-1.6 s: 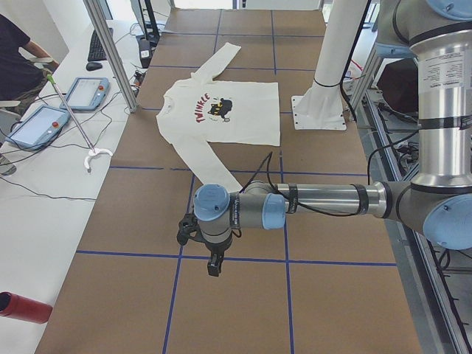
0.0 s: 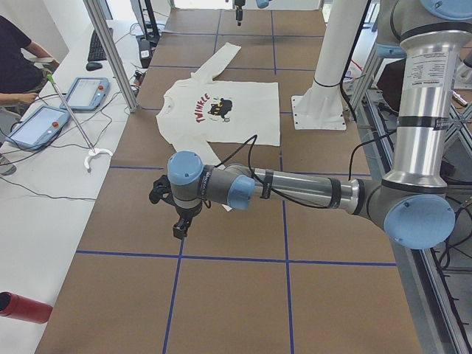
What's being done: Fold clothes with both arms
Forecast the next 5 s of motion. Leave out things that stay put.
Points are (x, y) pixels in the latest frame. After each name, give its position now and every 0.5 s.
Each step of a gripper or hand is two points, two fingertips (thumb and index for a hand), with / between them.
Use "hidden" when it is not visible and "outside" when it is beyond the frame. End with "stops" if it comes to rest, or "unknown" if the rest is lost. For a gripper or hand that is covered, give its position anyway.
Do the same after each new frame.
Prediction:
human hand on the left: (32, 95)/(38, 97) (31, 98)/(36, 101) (29, 101)/(34, 105) stops
human hand on the right: (50, 66)/(55, 70) (53, 64)/(58, 67) (57, 62)/(62, 64) stops
robot's right gripper: (239, 25)/(237, 19) (241, 34)/(239, 29) (237, 42)/(236, 37) (236, 46)/(234, 41) (236, 48)/(234, 43) (236, 48)/(235, 44) (235, 49)/(235, 46) (233, 45)/(233, 45) (222, 47)/(222, 47) (201, 55)/(201, 55) (192, 82)/(192, 82)

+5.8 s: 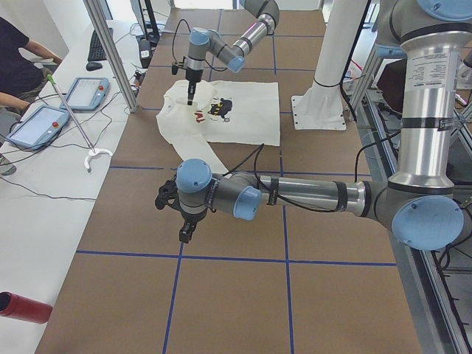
robot's left gripper: (189, 237)/(200, 214) (188, 236)/(199, 213) (187, 236)/(198, 212) (190, 223)/(196, 201) (214, 207)/(213, 186) (238, 200)/(230, 183) (240, 206)/(232, 189) (239, 210)/(232, 194) (240, 209)/(233, 195) (239, 208)/(234, 196) (237, 203)/(235, 198)
robot's right gripper: (190, 105)/(190, 104) (193, 114)/(193, 113) (195, 117)/(194, 111) (197, 105)/(198, 96) (194, 72)/(195, 62) (200, 41)/(198, 33) (204, 33)/(202, 26) stops

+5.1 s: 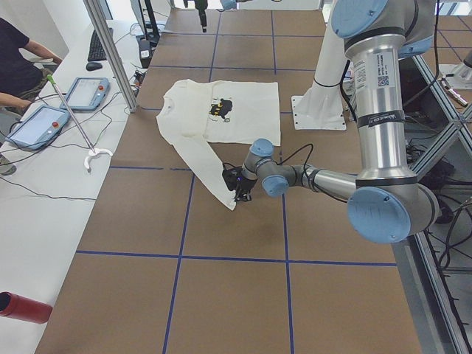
cream long-sleeved printed shirt: (215, 122) (215, 120) (216, 118) (217, 115) (218, 109) stops
robot's left gripper: (237, 202)/(235, 198) (235, 188)/(235, 187) (213, 149)/(213, 149) (200, 92)/(200, 92) (195, 60)/(195, 60) (197, 62)/(197, 62) (199, 61)/(199, 61) (206, 69)/(206, 68) (213, 72)/(210, 62) (216, 86)/(213, 73) (228, 111)/(229, 96)
robot's right gripper: (205, 32)/(203, 25) (208, 32)/(206, 25) (220, 31)/(218, 23) (226, 30)/(224, 22) (226, 30)/(224, 23) (225, 30)/(224, 23) (226, 30)/(224, 23) (225, 30)/(224, 23) (225, 31)/(224, 24) (227, 37)/(226, 30) (238, 64)/(239, 57)

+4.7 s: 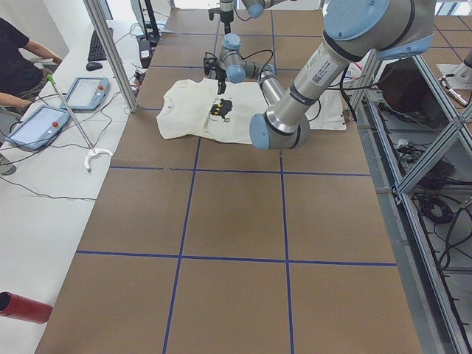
robot's left gripper: (219, 93)/(217, 80) (233, 116)/(235, 101) (239, 118)/(241, 102) (240, 115)/(242, 99) (240, 114)/(242, 98) (241, 114)/(242, 98) (245, 127)/(243, 111) (267, 138)/(262, 124) (273, 148)/(268, 135) (277, 148)/(271, 137) (278, 149)/(273, 139)
robot's right gripper: (228, 43)/(228, 37) (245, 72)/(247, 65) (267, 86)/(268, 78) (270, 87)/(271, 79) (271, 87)/(272, 80) (272, 85)/(272, 84) (272, 82)/(272, 82) (271, 78)/(271, 78) (269, 76)/(269, 76) stops

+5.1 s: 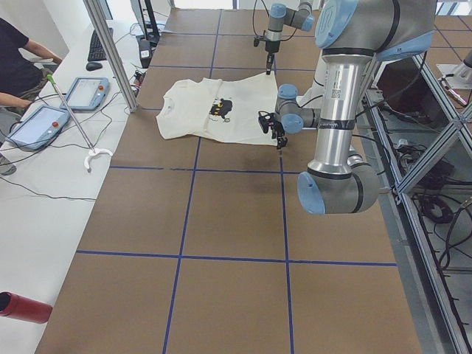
cream long-sleeved printed shirt: (221, 110) (221, 110) (221, 110) (221, 110) (223, 109) (224, 107) (228, 107) (233, 108) (236, 109) (230, 109) (225, 110)
robot's left gripper: (278, 149)/(274, 139) (280, 150)/(275, 141) (279, 149)/(276, 142) (279, 148)/(277, 143) (278, 144)/(277, 144) (282, 130)/(281, 130) (302, 115)/(301, 114) (303, 109)/(303, 109) (281, 106)/(281, 105) (254, 112)/(253, 112) (229, 117)/(229, 116)
robot's right gripper: (268, 74)/(268, 74) (267, 74)/(267, 74) (267, 74)/(267, 74) (266, 73)/(266, 73) (266, 73)/(266, 73) (270, 68)/(270, 68) (286, 58)/(286, 58) (285, 58)/(285, 58) (257, 57)/(257, 56) (235, 58)/(235, 58) (220, 61)/(221, 61)

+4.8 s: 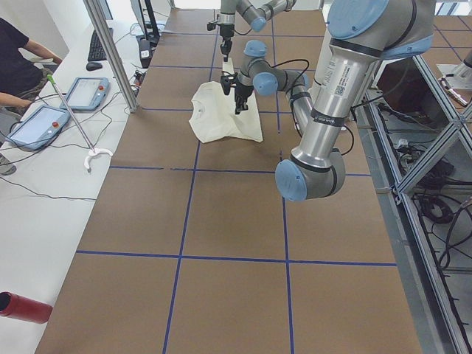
cream long-sleeved printed shirt: (226, 110) (224, 110) (222, 110) (221, 110) (221, 110) (221, 111) (221, 112) (221, 112) (221, 112) (228, 110) (240, 106)
robot's left gripper: (238, 114)/(238, 114) (222, 123)/(222, 122) (214, 124)/(213, 124) (207, 123)/(207, 122) (203, 127)/(203, 126) (203, 131)/(200, 122) (210, 124)/(205, 111) (217, 120)/(211, 107) (220, 119)/(214, 106) stops
robot's right gripper: (226, 61)/(226, 61) (213, 62)/(213, 62) (206, 64)/(206, 63) (201, 67)/(202, 67) (200, 70)/(200, 70) (199, 72)/(202, 69) (215, 75)/(220, 69) (234, 82)/(237, 74) (239, 82)/(242, 76) (243, 81)/(244, 80) (264, 74)/(264, 73)

